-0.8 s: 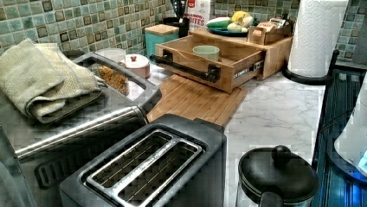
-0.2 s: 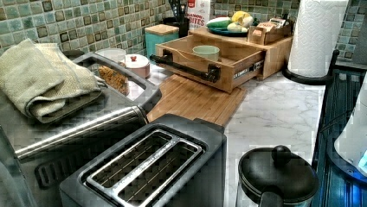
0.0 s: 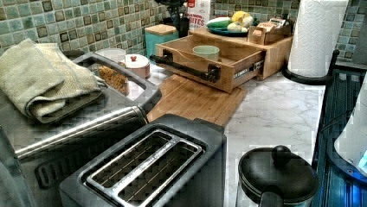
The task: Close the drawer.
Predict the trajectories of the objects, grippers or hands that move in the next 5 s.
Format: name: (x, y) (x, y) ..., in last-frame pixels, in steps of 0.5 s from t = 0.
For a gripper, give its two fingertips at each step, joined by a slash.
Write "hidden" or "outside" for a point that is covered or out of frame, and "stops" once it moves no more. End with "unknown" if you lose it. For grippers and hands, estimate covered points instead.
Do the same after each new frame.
wooden drawer with black handle: (209, 61) (209, 61) (209, 61) (209, 61) (209, 61) (209, 61) (211, 60) (215, 58) (224, 54) (234, 50) (238, 49)
light green bowl: (206, 54) (206, 54) (206, 54) (206, 54) (206, 54) (206, 54) (208, 53) (211, 52) (216, 50) hidden hidden
black robot gripper: (174, 23)/(177, 23) (169, 42)/(172, 43) (174, 69)/(177, 69) (166, 68)/(170, 69) (162, 69)/(166, 69) (164, 70)/(167, 71) (169, 68)/(173, 69) (177, 65)/(180, 66) (188, 61)/(192, 62) (200, 57)/(204, 58) (206, 55)/(209, 56)

